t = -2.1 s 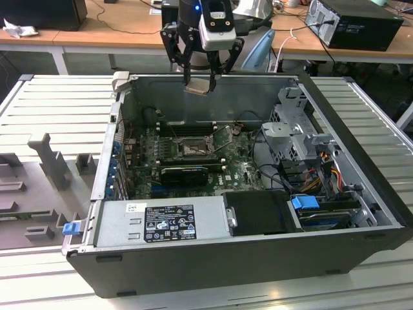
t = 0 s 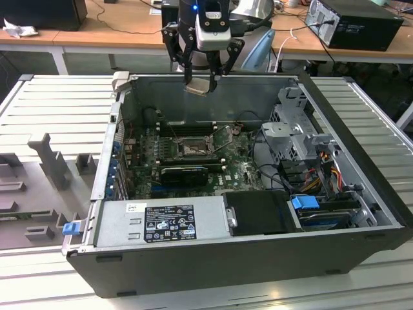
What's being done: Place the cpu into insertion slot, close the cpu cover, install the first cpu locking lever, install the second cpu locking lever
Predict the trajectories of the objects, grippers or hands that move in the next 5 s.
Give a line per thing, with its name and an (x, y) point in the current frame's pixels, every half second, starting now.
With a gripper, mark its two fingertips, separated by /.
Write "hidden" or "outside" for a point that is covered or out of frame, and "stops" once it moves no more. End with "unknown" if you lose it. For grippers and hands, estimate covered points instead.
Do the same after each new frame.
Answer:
gripper: (211, 91)/(190, 85) (211, 91)/(190, 85) (211, 91)/(191, 85) (211, 92)/(191, 85) (212, 92)/(192, 85) (212, 93)/(193, 84) (212, 94)/(195, 84) (212, 95)/(197, 85) stops

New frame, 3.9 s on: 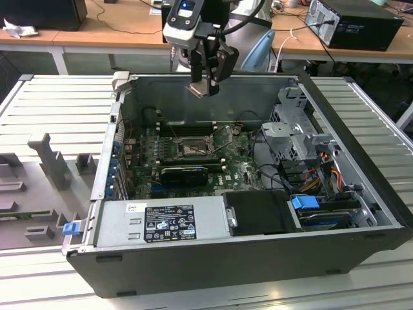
silver cpu chip: (202, 88) (202, 89) (203, 89) (203, 89) (204, 90) (205, 90) (205, 92) (205, 93) (205, 95) stops
gripper: (212, 96)/(198, 85) (211, 96)/(199, 85) (211, 97)/(200, 85) (211, 98)/(201, 85) (210, 98)/(202, 86) (210, 99)/(204, 86) (209, 100)/(205, 87) (208, 103)/(205, 89) (208, 104)/(205, 90) stops

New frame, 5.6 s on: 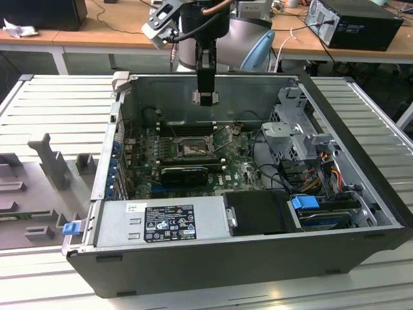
silver cpu chip: (205, 98) (205, 100) (205, 103) (205, 107) (204, 109) (204, 113) (204, 115) (204, 117) (203, 120) (203, 123) (203, 125)
gripper: (207, 107)/(207, 94) (206, 108)/(206, 95) (206, 112)/(206, 99) (206, 115)/(205, 102) (206, 118)/(205, 105) (206, 121)/(205, 108) (205, 123)/(204, 110) (205, 126)/(204, 113) (205, 130)/(204, 116) (205, 132)/(203, 118) (204, 134)/(203, 120)

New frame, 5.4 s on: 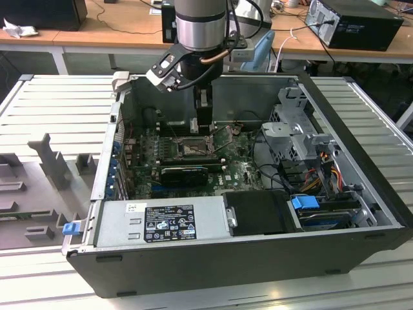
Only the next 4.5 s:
silver cpu chip: (203, 127) (202, 130) (201, 132) (201, 135) (201, 137) (200, 139) (199, 141) (197, 142) stops
gripper: (204, 135)/(203, 121) (203, 138)/(202, 124) (203, 142)/(202, 129) (203, 144)/(201, 130) (202, 147)/(200, 133) (201, 148)/(200, 135) (199, 150)/(197, 136) (197, 151)/(195, 138) (196, 153)/(195, 140) (196, 155)/(194, 142)

